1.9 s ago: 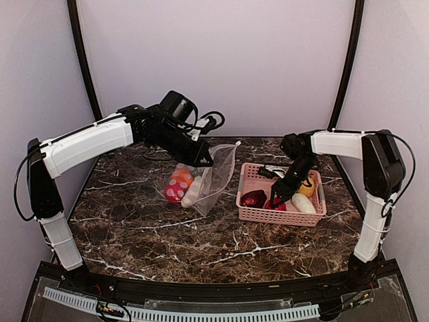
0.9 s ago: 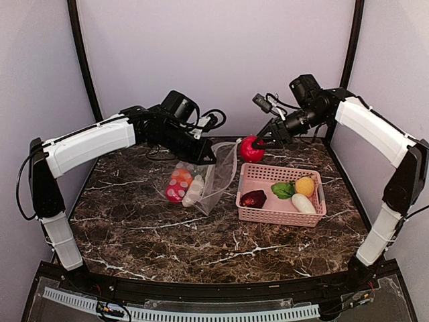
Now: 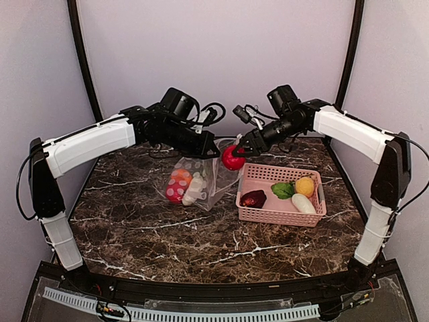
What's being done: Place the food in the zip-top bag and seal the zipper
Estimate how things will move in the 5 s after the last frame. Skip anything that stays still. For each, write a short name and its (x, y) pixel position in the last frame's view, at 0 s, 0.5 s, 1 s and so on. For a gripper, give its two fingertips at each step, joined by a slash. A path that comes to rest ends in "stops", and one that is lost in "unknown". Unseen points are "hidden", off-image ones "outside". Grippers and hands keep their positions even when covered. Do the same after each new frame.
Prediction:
bright red round fruit: (233, 158) (227, 166) (203, 184) (199, 184) (205, 189) (207, 191) (209, 192) stops
white radish with green leaves: (297, 199) (297, 199) (297, 199) (297, 199) (297, 199) (297, 199) (295, 200) (293, 201) (291, 199) (290, 197) (285, 181)
robot's left gripper: (219, 155)/(219, 155) (220, 155)/(220, 155) (215, 153)/(216, 153) (210, 147)/(211, 147) (212, 151)/(213, 151) (212, 153)/(212, 153) (212, 156)/(212, 156) stops
robot's right gripper: (233, 154)/(238, 150) (223, 153)/(231, 147) (234, 143)/(242, 135) (273, 158)/(282, 149) (290, 188)/(299, 178) (300, 203)/(309, 195) (302, 207)/(310, 200) (300, 208)/(308, 202) (297, 206)/(306, 200) (290, 200)/(300, 193) (289, 197)/(297, 191)

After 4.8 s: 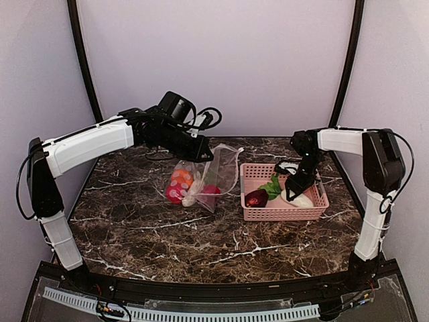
white radish with green leaves: (289, 195) (281, 164) (265, 150) (245, 164) (243, 176) (245, 179) (246, 177) (244, 180) (257, 214) (265, 225) (269, 230)
robot's left gripper: (212, 158)/(212, 159) (212, 158)/(212, 159) (212, 158)/(212, 158) (213, 156)/(213, 156) (214, 153)/(214, 153) (226, 160)/(227, 160) (230, 162)/(230, 162) (235, 160)/(235, 160) (234, 157)/(234, 157) (228, 157)/(229, 157) (225, 158)/(226, 158)
robot's right gripper: (289, 200)/(297, 194) (289, 176)/(297, 170) (269, 152)/(273, 147) (249, 172)/(252, 168) (248, 181)/(254, 178) (244, 180)/(250, 180) (245, 169)/(250, 177) (241, 166)/(247, 176) (242, 159)/(249, 170) (270, 159)/(273, 151) (287, 220)/(284, 203)

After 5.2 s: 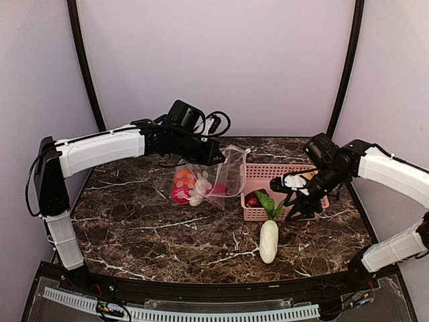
white radish with green leaves: (269, 230) (269, 230) (268, 230) (266, 231) (265, 231) (265, 231) (263, 232) (259, 239) (259, 224) (244, 172) (233, 132)
robot's left gripper: (223, 160)/(224, 160) (223, 160)/(223, 160) (223, 160)/(223, 160) (223, 160)/(223, 160) (223, 159)/(223, 159) (222, 159)/(222, 159) (221, 159)/(221, 159) (219, 163)/(219, 163) (219, 162)/(219, 162) (223, 154)/(223, 154) (221, 141)/(221, 141)
robot's right gripper: (287, 220)/(285, 206) (285, 211)/(289, 199) (280, 211)/(284, 206) (275, 196)/(275, 196) (276, 189)/(276, 184) (278, 232)/(277, 223) (264, 233)/(267, 223) (251, 247)/(253, 234) (257, 234)/(257, 223) (238, 167)/(240, 155) (223, 130)/(229, 121)

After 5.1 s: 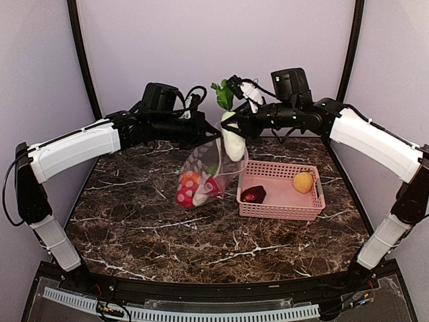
clear dotted zip-top bag: (210, 171) (216, 168) (214, 168) (213, 168) (212, 166) (202, 157) (198, 151) (202, 174) (203, 178) stops
bright red round fruit: (212, 186) (231, 180) (232, 179) (231, 179) (228, 178) (217, 167) (211, 166) (208, 194) (208, 199) stops
white radish with green leaves: (231, 125) (226, 128) (221, 134) (220, 136) (217, 144) (196, 156) (194, 152) (202, 170) (204, 173) stops
robot's left gripper: (220, 135)/(220, 135) (210, 128)/(210, 128) (204, 131)/(204, 131) (205, 130)/(205, 130) (206, 130)/(206, 130) (200, 117)/(200, 116) (186, 106)/(187, 105) (216, 155)/(216, 155) (217, 166)/(217, 166) (205, 160)/(205, 160) (206, 159)/(206, 159)
robot's right gripper: (222, 125)/(230, 116) (214, 135)/(230, 121) (223, 131)/(239, 119) (230, 137)/(240, 132) (230, 121)/(232, 120) (223, 109)/(231, 106) (262, 139)/(271, 131) (269, 177)/(270, 164) (265, 193)/(264, 176) (263, 203)/(258, 183) (260, 201)/(257, 189)

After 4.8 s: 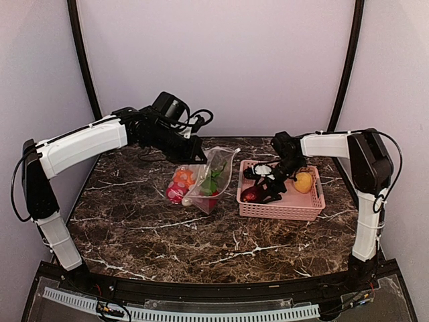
clear dotted zip-top bag: (202, 180) (201, 178) (204, 177) (204, 177) (203, 178) (201, 177) (202, 170) (203, 175) stops
white radish with green leaves: (204, 176) (203, 174) (207, 173) (205, 172) (204, 172) (202, 171) (202, 165) (204, 168) stops
dark red apple: (253, 196) (263, 189) (254, 159) (234, 167) (233, 172) (224, 178) (219, 171) (221, 178) (221, 179) (218, 177) (221, 180)
yellow peach: (303, 182) (303, 182) (303, 182) (303, 182) (303, 182) (303, 182) (303, 182) (303, 182) (303, 182) (296, 183) (278, 180)
robot's left gripper: (205, 161)/(205, 161) (208, 159)/(209, 159) (215, 155)/(215, 155) (218, 156)/(218, 156) (217, 156)/(217, 156) (217, 155)/(217, 155) (209, 144)/(209, 144) (213, 151)/(214, 151) (208, 154)/(208, 154) (205, 150)/(205, 150) (208, 155)/(208, 155)
robot's right gripper: (260, 203)/(256, 188) (267, 194)/(266, 183) (265, 166)/(264, 152) (241, 173)/(242, 158) (240, 180)/(241, 164) (231, 183)/(233, 154) (266, 146)/(278, 118) (302, 173)/(313, 161) (303, 181)/(314, 172) (297, 189)/(307, 180) (285, 184)/(295, 173)

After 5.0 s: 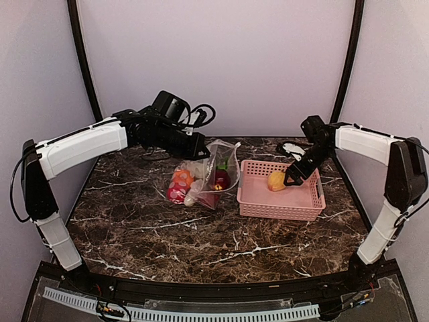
yellow peach: (278, 180) (281, 180) (280, 181) (280, 182) (280, 183) (281, 176) (269, 165) (235, 157) (230, 167) (225, 153) (218, 157)
robot's left gripper: (208, 155)/(208, 155) (209, 154)/(209, 154) (211, 155)/(212, 155) (212, 155)/(212, 155) (214, 158)/(214, 158) (215, 158)/(215, 158) (215, 158)/(216, 158) (216, 156)/(216, 156) (215, 155)/(215, 155) (221, 150)/(221, 150) (221, 149)/(222, 149)
robot's right gripper: (285, 184)/(295, 173) (280, 180)/(292, 172) (278, 180)/(286, 170) (277, 184)/(285, 174) (275, 186)/(283, 175) (275, 191)/(283, 181) (271, 159)/(278, 148) (230, 166)/(232, 151) (229, 175)/(233, 159) (220, 163)/(228, 145) (219, 161)/(231, 139)

